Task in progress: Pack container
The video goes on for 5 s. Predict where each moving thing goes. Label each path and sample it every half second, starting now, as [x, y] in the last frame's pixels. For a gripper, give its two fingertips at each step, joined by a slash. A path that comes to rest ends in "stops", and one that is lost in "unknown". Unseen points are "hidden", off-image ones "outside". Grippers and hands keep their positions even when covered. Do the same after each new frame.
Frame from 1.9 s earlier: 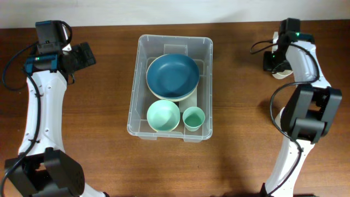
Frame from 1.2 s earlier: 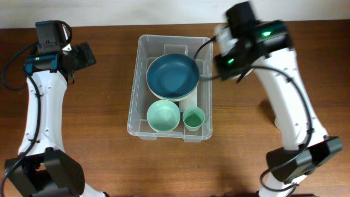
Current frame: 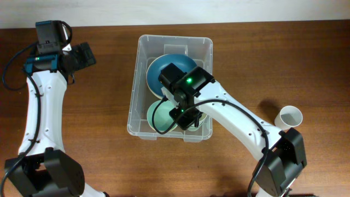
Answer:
grey cup: [289, 118] [289, 118] [289, 118] [289, 118] [289, 118] [289, 118] [294, 120] [259, 78] hidden hidden hidden
robot's right gripper: [186, 122]/[186, 121] [188, 121]/[193, 116] [279, 99]/[297, 101] [284, 113]/[301, 120] [276, 112]/[291, 118] [277, 116]/[284, 119] [281, 118]/[281, 118] [239, 81]/[240, 81] [182, 112]/[182, 112] [185, 115]/[186, 115] [187, 116]/[187, 116]

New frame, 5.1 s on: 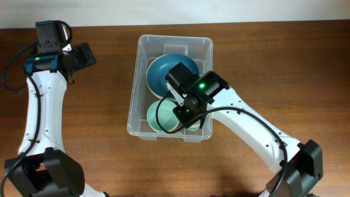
robot's right gripper: [187, 116]/[187, 116] [188, 117]/[188, 117] [187, 118]/[187, 118] [179, 122]/[193, 112] [204, 81]/[230, 74] [261, 63]/[290, 67] [263, 63]/[292, 67] [269, 26]/[299, 30] [329, 45]/outside [258, 112]/[298, 106] [251, 116]/[287, 109]

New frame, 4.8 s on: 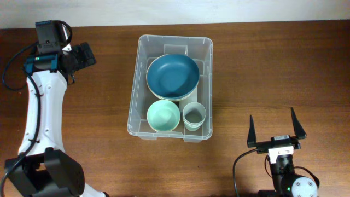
robot's left gripper: [60, 65]/[88, 55] [60, 65]/[88, 55] [60, 65]/[88, 55] [60, 65]/[88, 55] [60, 65]/[88, 55] [60, 65]/[88, 55] [41, 56]/[74, 44] outside/[15, 110] outside/[43, 126] [68, 97]/[101, 95] [84, 114]/[114, 114]
robot's right gripper: [252, 115]/[289, 109] [248, 116]/[282, 110] [241, 123]/[271, 115] stops

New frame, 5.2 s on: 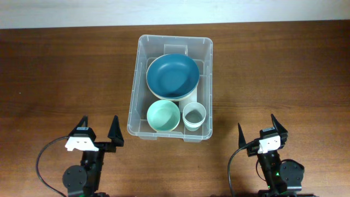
robot's left gripper: [87, 116]/[116, 116] [93, 125]/[120, 124] [92, 124]/[121, 125] [91, 124]/[121, 125] [91, 124]/[121, 125] [98, 123]/[127, 126] stops

